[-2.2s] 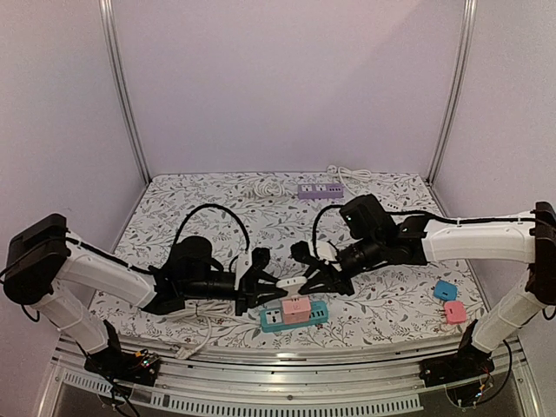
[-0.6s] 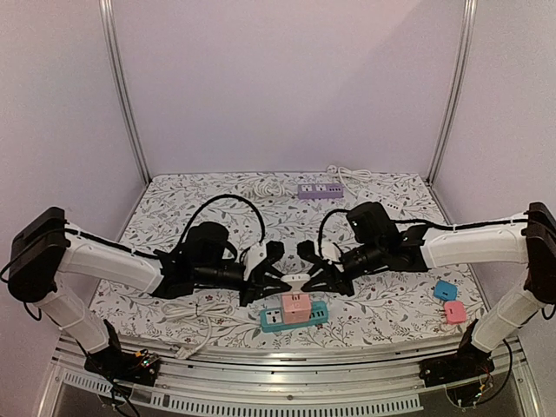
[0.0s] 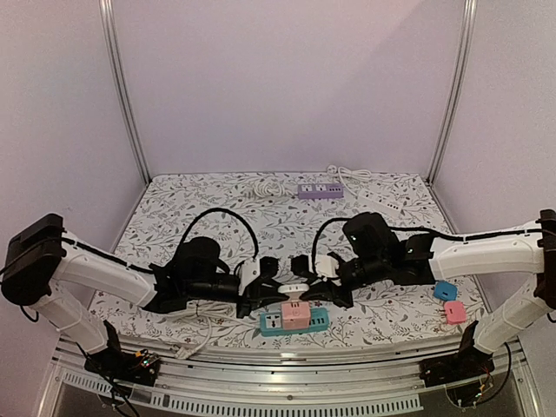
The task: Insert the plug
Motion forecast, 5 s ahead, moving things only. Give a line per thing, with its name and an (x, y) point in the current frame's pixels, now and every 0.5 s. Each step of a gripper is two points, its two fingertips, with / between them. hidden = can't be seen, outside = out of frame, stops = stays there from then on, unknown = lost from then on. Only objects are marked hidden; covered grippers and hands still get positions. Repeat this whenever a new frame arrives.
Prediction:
teal power strip: (295, 321) (295, 331) (295, 342) (295, 344) (295, 345) (295, 344) (295, 326) (296, 316) (296, 313) stops
pink cube socket: (295, 315) (295, 325) (296, 339) (296, 340) (296, 341) (296, 339) (297, 321) (298, 311) (298, 308) stops
white plug adapter: (294, 292) (294, 303) (297, 319) (296, 321) (296, 323) (295, 320) (298, 307) (299, 295) (299, 291) (299, 289) (298, 281)
robot's left gripper: (288, 293)/(288, 298) (288, 302)/(288, 308) (290, 315)/(289, 321) (290, 322)/(289, 328) (290, 322)/(289, 328) (289, 319)/(288, 325) (290, 306)/(289, 311) (291, 290)/(290, 295) (291, 286)/(290, 291) (291, 284)/(290, 289) (291, 276)/(290, 282)
robot's right gripper: (300, 300)/(300, 294) (301, 310)/(301, 305) (302, 338)/(303, 315) (319, 355)/(325, 317) (303, 360)/(312, 323) (297, 349)/(300, 325) (300, 329)/(301, 305) (299, 319)/(300, 296) (298, 317)/(300, 294) (299, 315)/(301, 293) (298, 317)/(300, 282)

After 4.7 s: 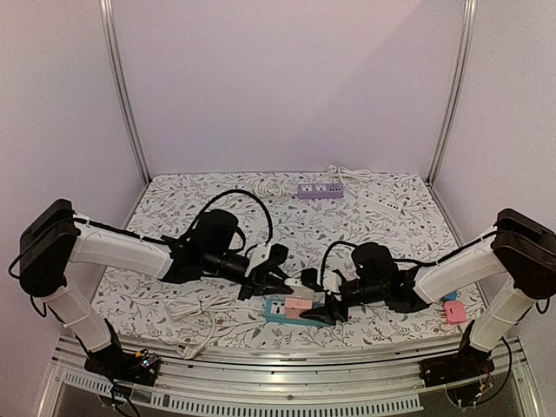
teal power strip: (298, 313) (297, 312) (297, 313) (296, 314) (295, 317) (295, 321) stops
pink cube socket: (299, 307) (297, 304) (297, 305) (297, 307) (296, 310) (295, 314) stops
white plug adapter: (300, 288) (298, 280) (298, 282) (298, 284) (297, 287) (296, 291) (296, 294) (296, 296) stops
robot's left gripper: (292, 283)/(291, 288) (291, 276)/(290, 281) (290, 278)/(290, 284) (291, 281)/(291, 286) (290, 286)/(290, 291) (287, 283)/(283, 317) (285, 297)/(281, 334) (290, 302)/(288, 328) stops
robot's right gripper: (300, 316)/(302, 292) (298, 314)/(300, 279) (305, 294)/(306, 280) (303, 288)/(303, 283) (302, 294)/(303, 288) (301, 298)/(301, 292) (301, 298)/(301, 293) (301, 302)/(301, 296) (302, 304)/(302, 298) (301, 307)/(301, 301) (301, 301)/(302, 296)

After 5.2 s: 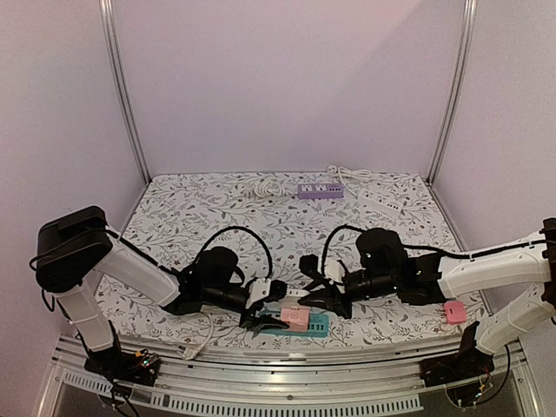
teal power strip: (294, 323) (292, 320) (291, 319) (291, 319) (291, 320) (291, 320) (284, 322) (294, 320) (300, 319) (304, 318) (272, 276)
pink cube socket: (295, 317) (292, 314) (291, 313) (291, 313) (291, 314) (291, 314) (284, 316) (296, 314) (303, 313) (306, 311) (271, 267)
white plug adapter: (295, 298) (292, 297) (292, 297) (292, 298) (291, 298) (291, 298) (284, 301) (297, 298) (305, 296) (308, 295) (272, 250)
robot's left gripper: (291, 303)/(288, 325) (288, 300)/(286, 322) (287, 298)/(284, 320) (288, 293)/(283, 328) (271, 281)/(266, 321) (242, 284)/(235, 323) (230, 291)/(224, 329) (254, 297)/(249, 333) (254, 303)/(254, 330) (260, 315)/(260, 316) (238, 270)/(239, 270)
robot's right gripper: (301, 300)/(301, 295) (299, 305)/(300, 299) (300, 319)/(302, 293) (313, 309)/(320, 271) (321, 273)/(339, 258) (337, 305)/(353, 307) (298, 308)/(305, 311) (314, 271)/(328, 277) (327, 263)/(341, 266) (335, 255)/(349, 258) (345, 246)/(361, 249)

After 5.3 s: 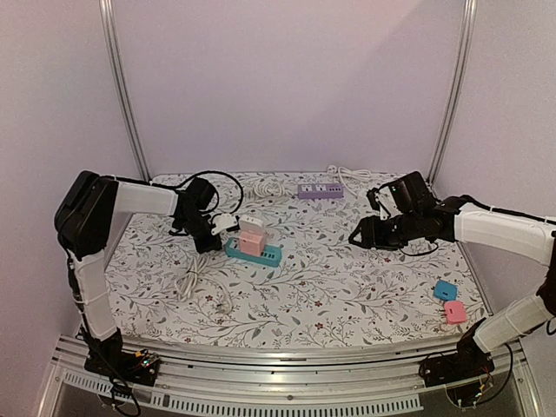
teal power strip: (254, 252) (213, 240) (189, 240) stops
pink cube socket: (252, 242) (210, 230) (186, 230) stops
white plug adapter: (252, 225) (209, 214) (182, 214) (178, 215) stops
white power strip: (380, 204) (380, 204) (380, 204) (380, 204) (377, 211) (370, 228) (363, 245) (311, 305) (296, 316) (312, 305) (313, 304)
purple power strip: (321, 191) (321, 191) (321, 191) (321, 191) (320, 192) (319, 195) (318, 198) (282, 229) (261, 232) stops
robot's left gripper: (217, 247)/(217, 248) (174, 239)/(175, 239) (150, 251)/(154, 254) (137, 235)/(154, 253) (108, 212)/(129, 231) (114, 208)/(135, 229) (113, 184)/(135, 206) (114, 184)/(135, 211) (118, 192)/(138, 218) (121, 193)/(140, 219) (123, 193)/(141, 219)
robot's right gripper: (350, 240)/(366, 242) (340, 221)/(356, 222) (342, 219)/(360, 221) (353, 170)/(378, 174) (373, 209)/(394, 200) (380, 213)/(395, 203) (375, 251)/(382, 242) (312, 320)/(314, 304) (332, 313)/(332, 297) (330, 314)/(326, 295) (323, 288)/(327, 249)

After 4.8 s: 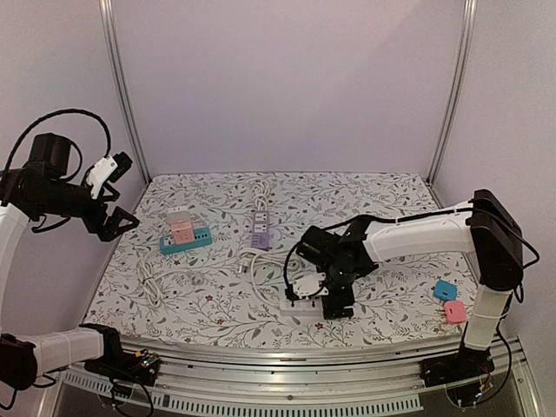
blue plug adapter: (445, 291) (445, 291) (445, 291) (444, 290) (436, 289) (396, 249) (338, 194) (306, 171) (298, 166) (297, 170) (297, 198)
robot's left gripper: (120, 197)/(139, 223) (132, 181)/(150, 208) (225, 208)/(242, 233) (248, 247)/(263, 272) (247, 241)/(263, 267) (246, 238)/(264, 264) (272, 190)/(289, 216) (284, 179)/(298, 201) (288, 171)/(296, 183) (284, 179)/(287, 184) (284, 202)/(284, 208)
robot's right gripper: (331, 316)/(326, 282) (396, 209)/(431, 202) (431, 271)/(462, 281) (431, 285)/(458, 293) (428, 285)/(447, 291) (396, 256)/(417, 257) (312, 171)/(339, 174) (285, 169)/(314, 169) (281, 169)/(310, 168) (268, 186)/(312, 171) (326, 209)/(341, 172)

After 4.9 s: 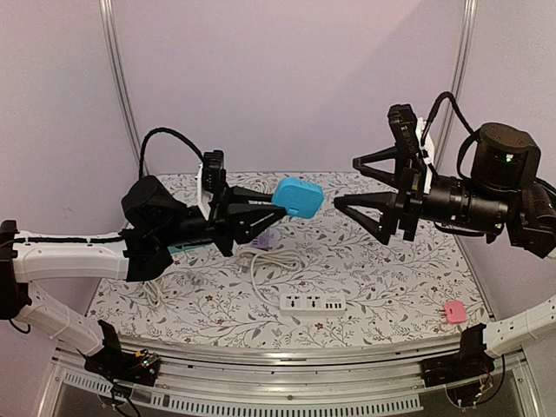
blue plug adapter: (297, 197) (297, 204) (297, 210) (301, 240) (300, 264) (296, 277) (295, 280) (295, 282) (294, 285) stops
robot's left gripper: (284, 200)/(284, 206) (284, 208)/(284, 214) (285, 212)/(284, 218) (288, 229)/(287, 265) (295, 269)/(295, 287) (291, 272)/(290, 287) (291, 276)/(291, 281) (291, 278)/(291, 283) (290, 282)/(290, 287) stops
robot's right gripper: (331, 204)/(348, 167) (304, 231)/(308, 215) (297, 228)/(298, 223) (307, 257)/(308, 252) (308, 294)/(308, 289) (301, 290)/(302, 285) (301, 292)/(302, 284) (306, 282)/(309, 270) (298, 289)/(300, 281) stops

